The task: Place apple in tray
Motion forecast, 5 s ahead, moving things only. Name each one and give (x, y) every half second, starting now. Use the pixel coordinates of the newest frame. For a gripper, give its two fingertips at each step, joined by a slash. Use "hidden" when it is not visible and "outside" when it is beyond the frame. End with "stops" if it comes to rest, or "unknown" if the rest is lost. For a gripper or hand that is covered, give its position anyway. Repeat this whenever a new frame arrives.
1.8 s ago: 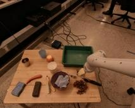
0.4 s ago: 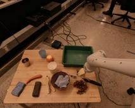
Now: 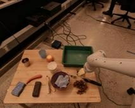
robot's right gripper: (79, 73)/(91, 69) (79, 73)/(91, 69) (79, 73)/(91, 69) (79, 73)/(91, 69) (79, 73)/(91, 69) (79, 73)/(91, 69) (79, 73)/(91, 69) (79, 73)/(91, 68) (77, 64)/(90, 58) (76, 60)/(89, 54) (76, 59)/(87, 54)

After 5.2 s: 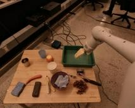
red-yellow apple: (50, 58) (50, 58) (50, 58) (50, 58) (50, 58) (50, 58) (50, 58) (50, 58) (50, 59) (52, 58) (55, 57)
robot's right gripper: (75, 56)/(86, 53) (69, 52)/(78, 49) (58, 51)/(66, 47) (52, 53)/(60, 47) (46, 55)/(55, 49) (45, 59)/(53, 53) (44, 61)/(52, 54) (44, 62)/(52, 55) (45, 62)/(51, 56) (49, 59)/(51, 58) (55, 57)/(56, 56)

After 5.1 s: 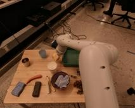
red-yellow apple: (56, 57) (66, 55) (74, 54) (79, 56) stops
robot's right gripper: (57, 56)/(57, 56) (68, 54)/(69, 54) (73, 55)/(76, 53) (76, 58)/(82, 55) (76, 58)/(82, 55) (76, 58)/(82, 55) (79, 56)/(80, 56) (79, 56)/(80, 56) (79, 56)/(80, 56) (76, 58)/(82, 55) (75, 58)/(84, 54)

